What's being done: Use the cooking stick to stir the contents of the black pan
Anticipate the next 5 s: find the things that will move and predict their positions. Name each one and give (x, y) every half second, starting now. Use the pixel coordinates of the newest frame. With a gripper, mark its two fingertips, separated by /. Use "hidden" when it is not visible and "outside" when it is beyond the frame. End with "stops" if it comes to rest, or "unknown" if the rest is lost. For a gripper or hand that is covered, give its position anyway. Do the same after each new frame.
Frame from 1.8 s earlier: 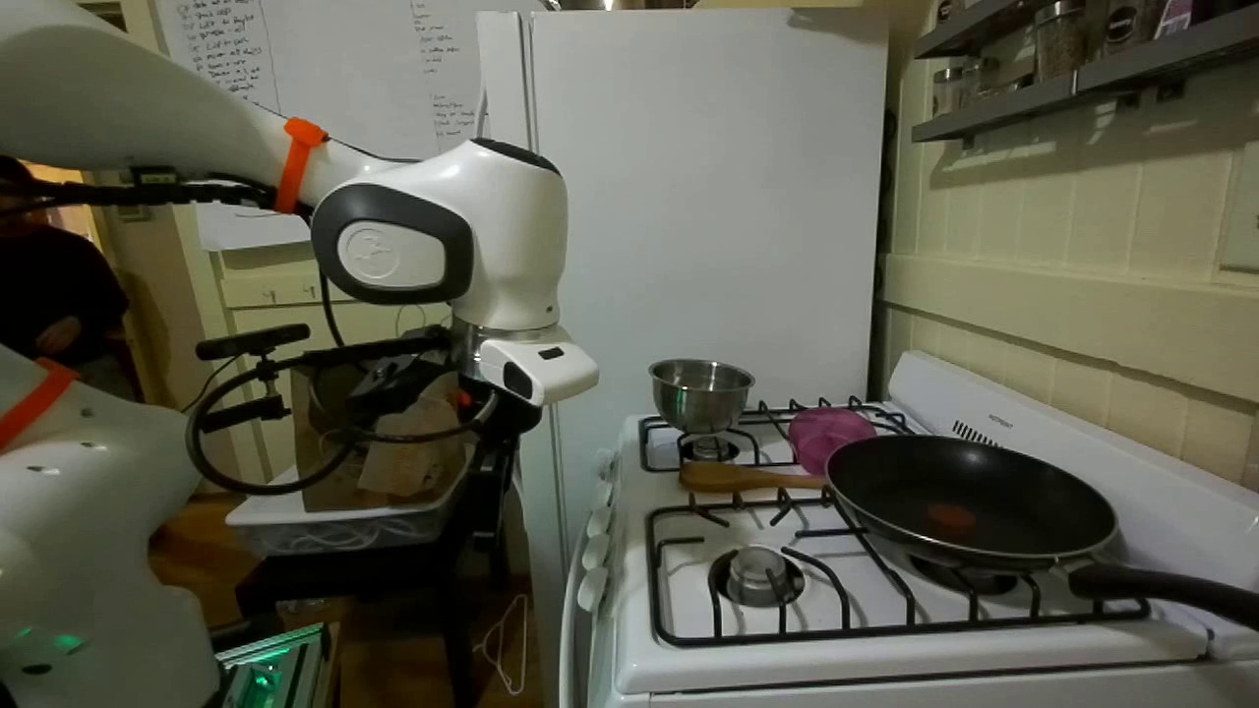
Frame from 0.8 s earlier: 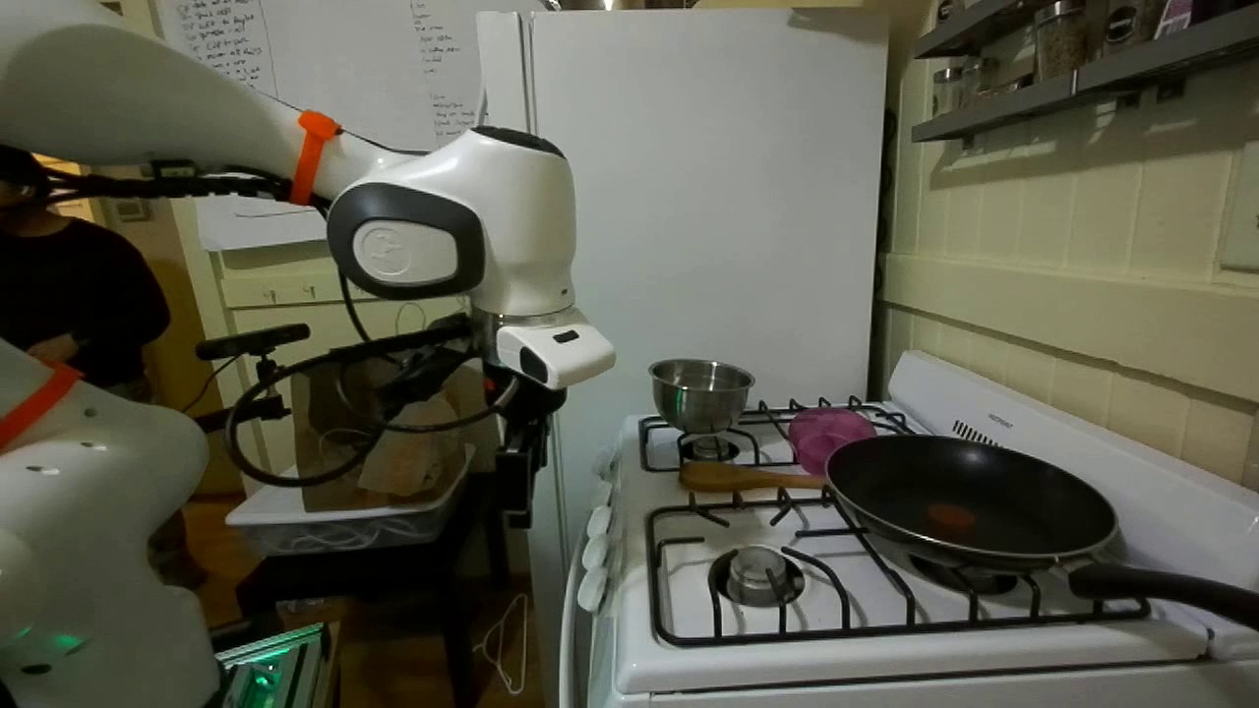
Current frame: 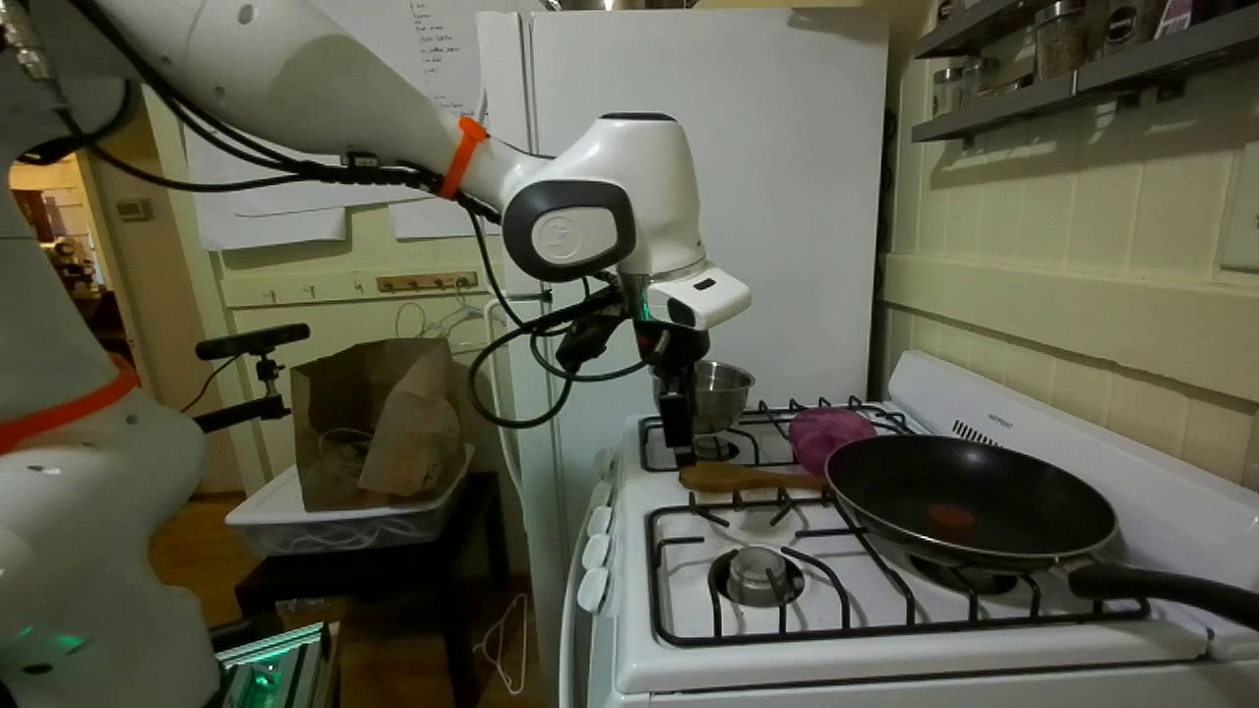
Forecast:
gripper: (686, 467)/(687, 421) (725, 466)/(724, 426) (742, 472)/(742, 433) (754, 470)/(752, 430) (761, 480)/(758, 439) (768, 483)/(765, 459) (778, 495)/(773, 467) (783, 487)/(776, 468) (783, 489)/(779, 479) (779, 489)/(775, 479) (756, 493)/(753, 483)

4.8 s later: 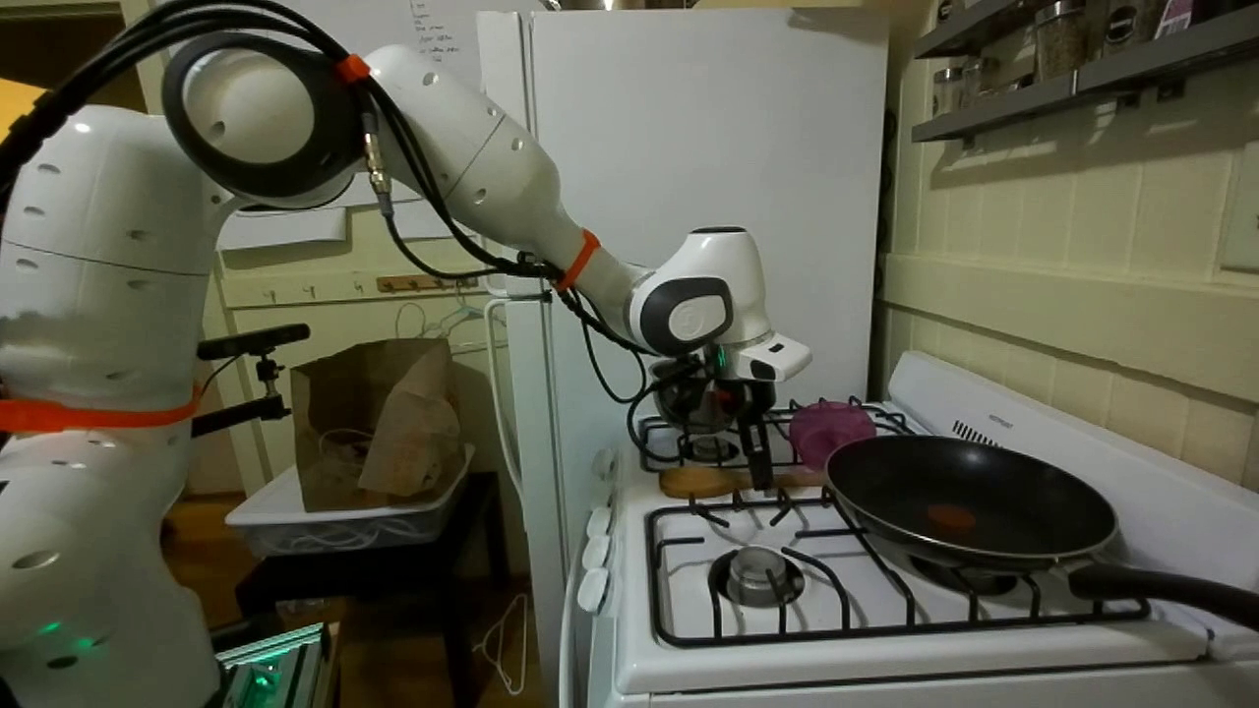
wooden spoon: (771, 480) (761, 480) (761, 480) (760, 478) (744, 472) (722, 438) (753, 368) (914, 346) (1011, 333) (1103, 321) (1119, 323)
gripper: (764, 492)/(760, 482) (754, 492)/(750, 482) (748, 492)/(740, 469) (747, 490)/(743, 480) (729, 483)/(726, 474) (705, 448)/(703, 440) (742, 381)/(739, 373) (894, 366)/(888, 356) (962, 366)/(953, 356) (1095, 344)/(1084, 333) (1103, 352)/(1093, 341)

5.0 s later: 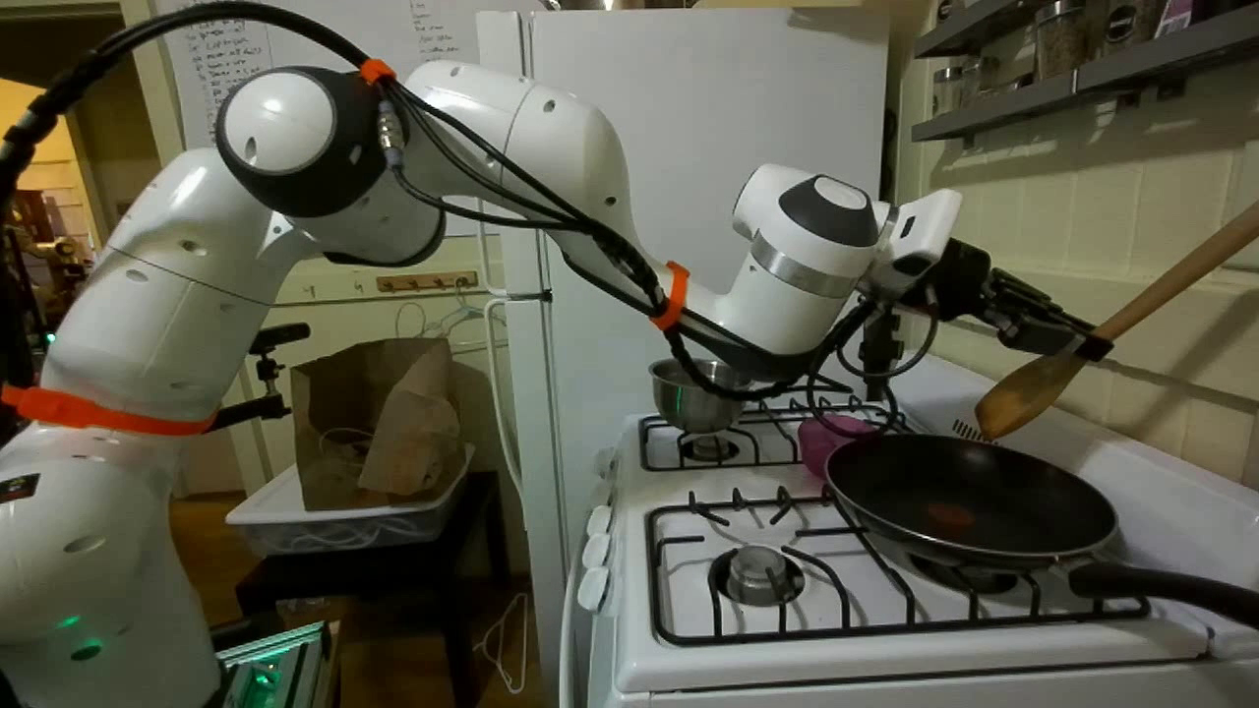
wooden spoon: (1119, 323) (1103, 369) (1110, 399) (1119, 429) (1109, 415) (1059, 382) (1005, 415) (1082, 406) (1108, 412) (1124, 431) (1098, 405)
gripper: (1103, 352)/(1093, 341) (1085, 393)/(1076, 382) (1089, 442)/(1081, 430) (1114, 458)/(1105, 445) (1098, 442)/(1086, 429) (1045, 405)/(1033, 393) (988, 434)/(978, 422) (1068, 423)/(1057, 410) (1098, 436)/(1086, 423) (1120, 451)/(1107, 439) (1086, 425)/(1072, 413)

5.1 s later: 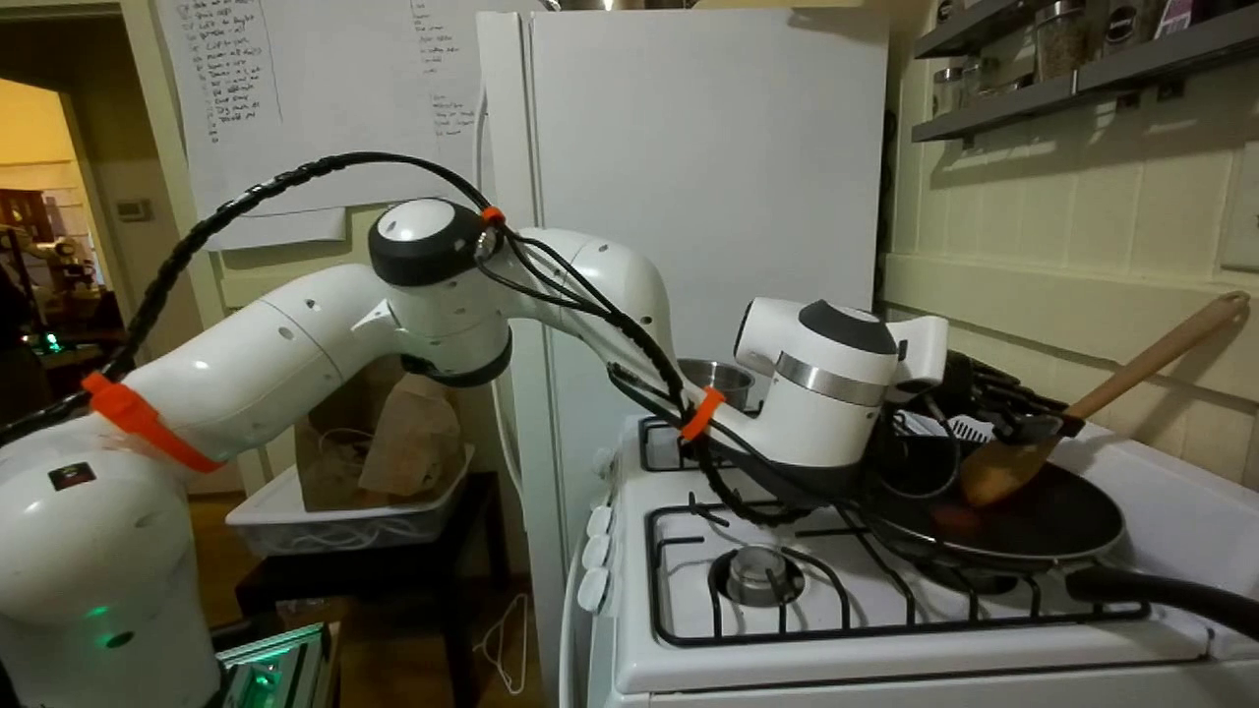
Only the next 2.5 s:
wooden spoon: (1094, 401) (1048, 447) (1065, 471) (1045, 478) (1035, 490) (1039, 506)
gripper: (1074, 429)/(1061, 417) (1017, 462)/(1006, 448) (1052, 492)/(1043, 477) (998, 490)/(994, 475) (990, 496)/(989, 480) (984, 510)/(985, 490)

